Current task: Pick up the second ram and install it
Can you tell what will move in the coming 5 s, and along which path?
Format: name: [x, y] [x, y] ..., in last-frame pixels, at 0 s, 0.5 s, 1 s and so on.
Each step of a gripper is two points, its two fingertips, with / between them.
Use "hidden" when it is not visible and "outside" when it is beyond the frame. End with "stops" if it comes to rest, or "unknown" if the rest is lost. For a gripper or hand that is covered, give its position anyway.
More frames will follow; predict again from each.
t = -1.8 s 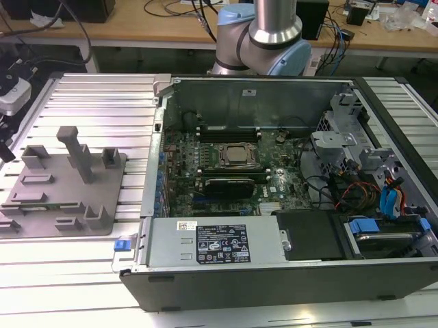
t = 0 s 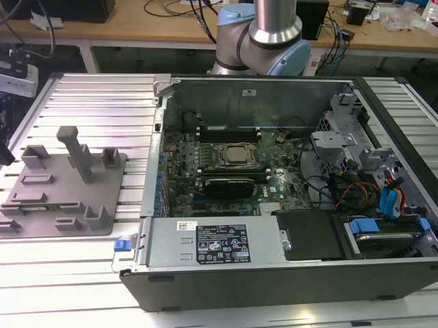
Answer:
gripper: [5, 174]/[5, 174] [5, 175]/[5, 175] [5, 176]/[5, 176] [8, 179]/[8, 179] [10, 182]/[10, 182] [12, 184]/[12, 184] [15, 188]/[15, 188] [18, 192]/[18, 192] [20, 195]/[20, 195] [22, 197]/[22, 197] [24, 199]/[24, 199]

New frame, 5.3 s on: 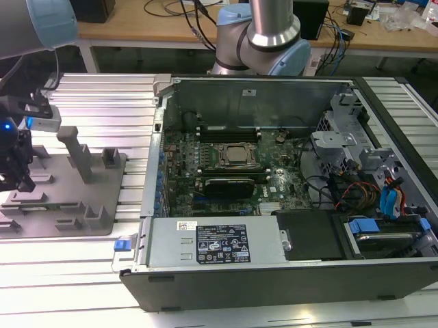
gripper: [25, 200]/[25, 200] [25, 203]/[25, 203] [26, 208]/[26, 208] [28, 210]/[28, 210] [28, 211]/[28, 211] [29, 205]/[25, 216] [32, 206]/[27, 218] [33, 208]/[28, 220] [34, 211]/[30, 222] stops

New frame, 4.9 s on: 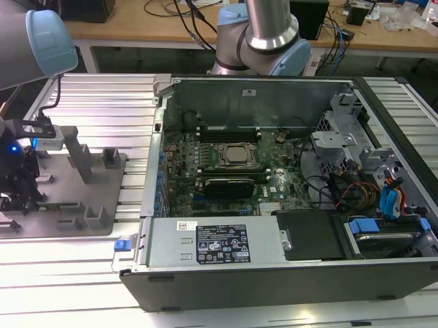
green RAM stick: [40, 207] [40, 207] [40, 207] [40, 207] [40, 207] [38, 205] [35, 202] [33, 200] [28, 194] [24, 188] [19, 182]
gripper: [33, 212]/[30, 220] [33, 212]/[30, 219] [32, 215]/[31, 217] [32, 215]/[31, 218] [31, 217]/[31, 217] [30, 216]/[30, 216] [27, 211]/[27, 211] [24, 209]/[24, 209] [21, 205]/[21, 205] [17, 199]/[17, 199] [11, 193]/[11, 193]

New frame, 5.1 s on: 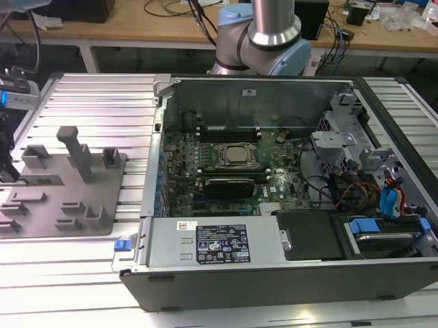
green RAM stick: [18, 181] [14, 177] [11, 172] [7, 168] [4, 163] [1, 157] [0, 151] [0, 144] [0, 135] [0, 127] [0, 122]
gripper: [10, 191]/[10, 191] [5, 185]/[5, 185] [3, 183]/[3, 183] [0, 179]/[0, 179] outside outside outside outside outside outside outside

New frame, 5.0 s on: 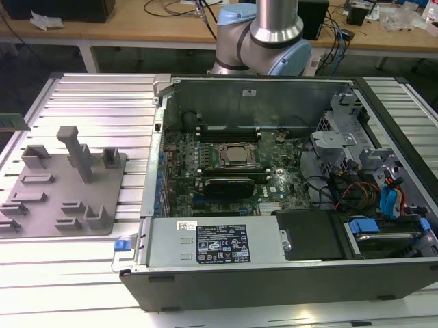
green RAM stick: [0, 122] [0, 115] [0, 111] [0, 111] [0, 111] [1, 111] [14, 111] [25, 111] [36, 111] [46, 111] [60, 111]
gripper: outside outside outside outside outside outside [3, 120]/[3, 120] [16, 120]/[16, 120] [28, 120]/[28, 120] [39, 120]/[39, 120] [55, 120]/[55, 120]

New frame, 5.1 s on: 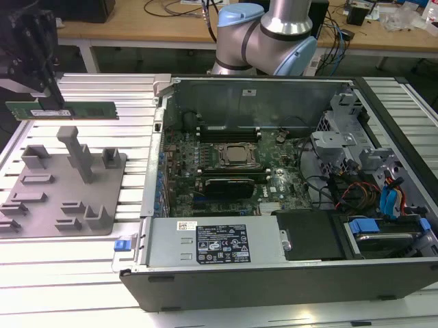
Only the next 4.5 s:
green RAM stick: [63, 111] [79, 111] [94, 111] [106, 111] [114, 111] [131, 111] [148, 111] [167, 112] [186, 113] [205, 114]
gripper: [56, 120]/[56, 120] [71, 120]/[71, 120] [84, 120]/[84, 120] [98, 119]/[98, 119] [108, 119]/[108, 119] [124, 119]/[124, 119] [137, 119]/[137, 119] [163, 119]/[163, 119] [191, 120]/[191, 120] [204, 121]/[204, 121]

